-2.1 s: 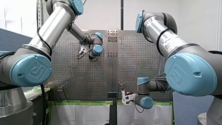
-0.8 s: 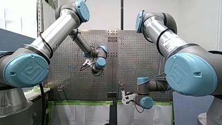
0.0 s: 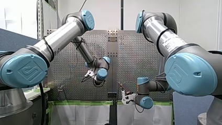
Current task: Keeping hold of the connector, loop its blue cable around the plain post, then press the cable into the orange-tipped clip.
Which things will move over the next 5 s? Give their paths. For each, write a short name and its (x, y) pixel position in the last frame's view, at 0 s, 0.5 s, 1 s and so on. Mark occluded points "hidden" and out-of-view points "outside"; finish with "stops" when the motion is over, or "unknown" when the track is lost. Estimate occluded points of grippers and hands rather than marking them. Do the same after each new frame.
robot's left gripper: (98, 83) (101, 85) (104, 92) (109, 92) (110, 92) (110, 90) (110, 90) (111, 88) (110, 86) (113, 88) (112, 88)
robot's right gripper: (130, 95) (130, 95) (130, 95) (130, 95) (130, 95) (130, 95) (130, 95) (131, 94) (133, 92) (136, 91) (138, 91)

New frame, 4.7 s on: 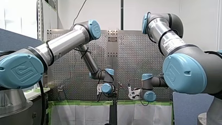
robot's left gripper: (113, 89) (111, 87) (112, 84) (112, 82) (112, 82) (112, 82) (112, 82) (113, 82) (110, 85) (112, 81) (109, 84)
robot's right gripper: (137, 91) (139, 90) (140, 89) (140, 87) (139, 84) stops

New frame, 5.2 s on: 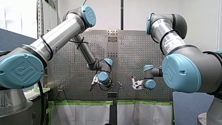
robot's left gripper: (110, 85) (117, 86) (117, 85) (118, 85) (118, 86) (112, 88) (110, 86) (108, 82) (107, 76) (108, 71) (108, 68)
robot's right gripper: (140, 83) (140, 83) (140, 83) (140, 83) (140, 84) (139, 89) (138, 93) (136, 93) (135, 88) (131, 88) (132, 88)

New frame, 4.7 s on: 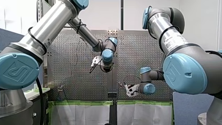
robot's left gripper: (108, 69) (109, 70) (108, 70) (107, 71) (106, 75) (104, 78) (105, 76) (107, 75) (106, 80) (107, 85) (106, 91)

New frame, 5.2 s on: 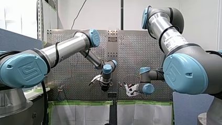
robot's left gripper: (105, 92) (104, 99) (102, 101) (102, 100) (102, 97) (102, 92) (104, 88) (104, 90) (105, 88) (106, 89) (107, 88)
robot's right gripper: (132, 88) (132, 88) (132, 88) (132, 88) (132, 88) (133, 88) (137, 88) (138, 88) (138, 88) (140, 88) (141, 88)

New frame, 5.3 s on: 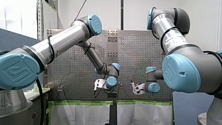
robot's left gripper: (109, 88) (112, 86) (113, 86) (112, 86) (111, 86) (111, 87) (111, 89) (111, 88) (112, 87) stops
robot's right gripper: (140, 87) (142, 87) (141, 87) (141, 87) (141, 89) (142, 90) stops

